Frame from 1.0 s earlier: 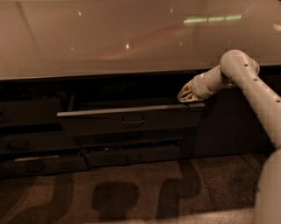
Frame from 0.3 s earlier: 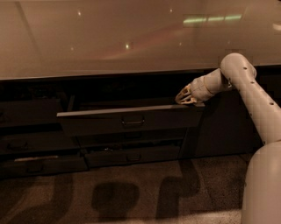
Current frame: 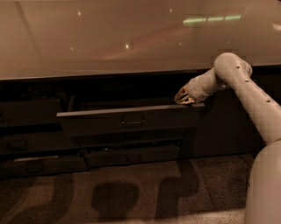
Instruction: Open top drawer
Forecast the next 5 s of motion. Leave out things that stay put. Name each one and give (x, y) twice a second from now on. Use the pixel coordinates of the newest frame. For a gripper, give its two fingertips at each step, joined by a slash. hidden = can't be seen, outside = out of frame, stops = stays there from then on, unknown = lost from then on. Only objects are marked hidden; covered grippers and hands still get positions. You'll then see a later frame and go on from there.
dark gray drawer: (131, 113) (131, 116) (131, 118) (131, 119) (132, 122) (132, 126) (132, 127) (132, 128) (133, 129) (133, 139) (133, 143)
green chip bag: (119, 85) (119, 88) (119, 89) (119, 91) (119, 94) (119, 98) (119, 98) (119, 99) (119, 100) (118, 110) (118, 113)
robot gripper: (174, 99)/(176, 103) (173, 102)/(175, 106) (173, 103)/(175, 107) (172, 105)/(176, 110) (170, 104)/(176, 115) (168, 93)/(183, 122) (167, 91)/(184, 123) (169, 92)/(183, 123) (173, 87)/(185, 124) (181, 97)/(191, 140) (183, 102)/(194, 147)

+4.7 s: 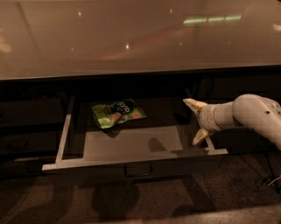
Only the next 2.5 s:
dark gray drawer: (133, 143) (133, 143) (134, 148) (135, 155) stops
green chip bag: (118, 113) (118, 113) (118, 119) (119, 125) stops
robot gripper: (183, 100)/(193, 145) (183, 102)/(195, 147) (184, 108)/(197, 154) (185, 113)/(199, 160) (184, 112)/(199, 160) (183, 111)/(198, 158)

